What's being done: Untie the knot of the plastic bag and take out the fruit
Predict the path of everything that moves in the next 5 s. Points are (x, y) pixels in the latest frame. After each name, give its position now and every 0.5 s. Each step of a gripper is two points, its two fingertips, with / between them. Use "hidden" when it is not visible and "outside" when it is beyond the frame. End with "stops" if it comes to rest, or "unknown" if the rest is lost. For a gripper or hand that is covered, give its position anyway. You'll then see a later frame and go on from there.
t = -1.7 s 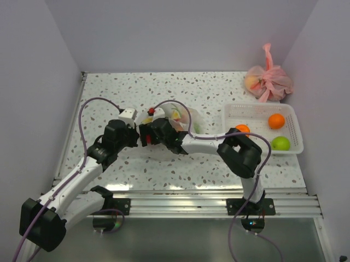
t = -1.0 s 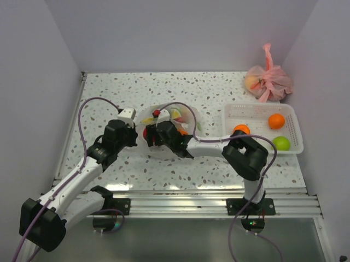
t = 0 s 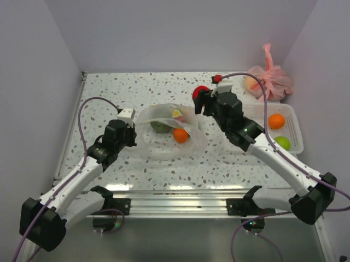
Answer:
red apple: (201, 94) (239, 121) hidden hidden (254, 130) stops
orange: (180, 135) (180, 135) (180, 135) (180, 135) (180, 135) (180, 135) (178, 134) (177, 134) (176, 127) (175, 115) (190, 107)
robot's left gripper: (136, 134)/(136, 134) (136, 134)/(136, 134) (137, 134)/(137, 134) (137, 135)/(137, 135) (137, 135)/(137, 135) (137, 135)/(137, 135) (140, 135)/(140, 135) (143, 137)/(143, 137) (142, 136)/(142, 136) stops
robot's right gripper: (196, 99)/(211, 97) (244, 120)/(258, 125) (240, 119)/(259, 126) (208, 109)/(229, 107) (153, 144)/(168, 129) (162, 145)/(175, 134) (172, 139)/(187, 129) (171, 135)/(184, 128) (168, 138)/(180, 130) (164, 129)/(175, 120) (194, 100)/(211, 94)

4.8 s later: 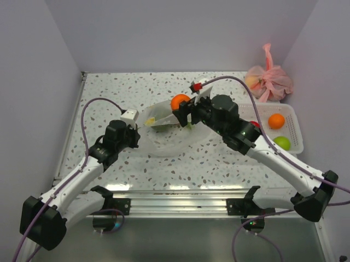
clear plastic bag with lemon print: (173, 128) (173, 128) (173, 128) (173, 128) (173, 128) (173, 129) (169, 129) (161, 135) (166, 133) stops
orange: (180, 103) (210, 114) (239, 125) (237, 124) (234, 121) (234, 121) (234, 121) (234, 121) (234, 121) hidden (234, 121)
green netted melon: (161, 120) (161, 120) (161, 120) (161, 120) (161, 120) (161, 120) (160, 121) (153, 136) (152, 136) (152, 135) hidden
red apple: (178, 117) (178, 117) (178, 117) (178, 117) (178, 117) hidden (177, 117) (167, 140) (167, 144) stops
bumpy green fruit: (190, 124) (190, 124) (190, 124) (190, 124) (190, 124) (190, 124) (189, 124) hidden (180, 133) (180, 134) hidden
robot's right gripper: (175, 110)/(190, 100) (236, 108)/(253, 110) (234, 121)/(253, 125) (215, 109)/(234, 106) (176, 105)/(189, 89) (171, 126)/(177, 108) (175, 110)/(175, 110) (155, 119)/(155, 119) (176, 119)/(181, 110) (166, 113)/(180, 96) (155, 152)/(161, 136)

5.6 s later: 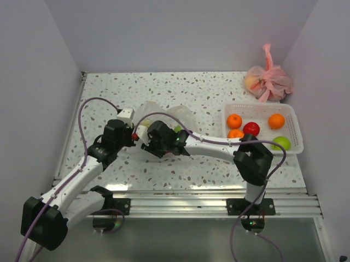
green netted melon: (152, 135) (158, 141) (155, 128) (201, 121) (256, 116) (267, 119) (267, 127) hidden hidden (268, 127) (268, 127)
red apple: (167, 147) (173, 146) (170, 143) (167, 141) (164, 139) stops
robot's right gripper: (152, 153)/(154, 148) (152, 141)/(153, 140) (152, 118)/(152, 117) (190, 81)/(191, 80) (258, 88)/(259, 88) (270, 95)/(275, 97) (248, 89)/(269, 93) (178, 109)/(196, 95) (154, 144)/(167, 129) (155, 142)/(169, 130) (158, 137)/(166, 131)

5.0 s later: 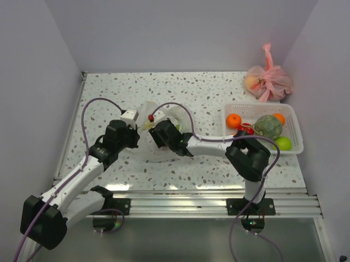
clear plastic bag with lemon print: (167, 132) (167, 132) (167, 132) (167, 132) (167, 132) (167, 132) (167, 132) (167, 132) (167, 132) (170, 129) (172, 127)
red apple: (164, 139) (162, 136) (160, 116) (230, 95) (248, 109) (250, 116) stops
robot's left gripper: (139, 136)/(139, 136) (139, 136)/(139, 136) (139, 136)/(139, 136) (139, 136)/(139, 136) (139, 136)/(139, 136) (139, 136)/(139, 136) (139, 136)/(139, 136) (139, 136)/(139, 136) (139, 136)/(139, 136) (141, 136)/(141, 136) (147, 138)/(147, 138)
robot's right gripper: (158, 137)/(166, 131) (157, 137)/(166, 129) (155, 119)/(164, 109) (222, 90)/(236, 89) (245, 101)/(258, 104) (242, 102)/(262, 107) (190, 107)/(210, 97) (152, 142)/(162, 125) (163, 143)/(171, 129) (176, 133)/(188, 122) (172, 124)/(188, 118)

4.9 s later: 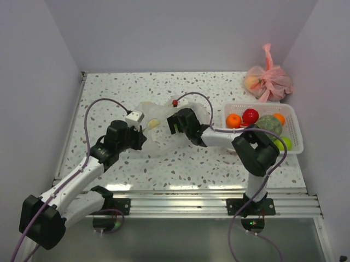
clear plastic bag with lemon print: (172, 127) (172, 127) (168, 126) (164, 126) (163, 126) (163, 126) (162, 126) (155, 124) (149, 123) (139, 124) (134, 126)
bumpy green fruit: (180, 127) (177, 125) (170, 125) (164, 130) (180, 118) (226, 119) (251, 132) (253, 137) (254, 142) stops
robot's left gripper: (146, 138)/(146, 138) (151, 142)/(151, 142) (147, 139)/(147, 139) (136, 136)/(136, 136) (133, 136)/(133, 136) (133, 136)/(133, 136) (132, 136)/(132, 136) (130, 136)/(130, 136) (117, 132)/(117, 132) (96, 128)/(117, 122) (75, 120)/(98, 113)
robot's right gripper: (172, 124)/(188, 118) (170, 122)/(183, 119) (165, 125)/(176, 120) (160, 136)/(168, 127) (174, 115)/(184, 103) (225, 121)/(241, 120) (247, 126)/(262, 132) (247, 123)/(267, 132) (258, 112)/(281, 119) (275, 127)/(301, 132) (289, 145)/(318, 148)

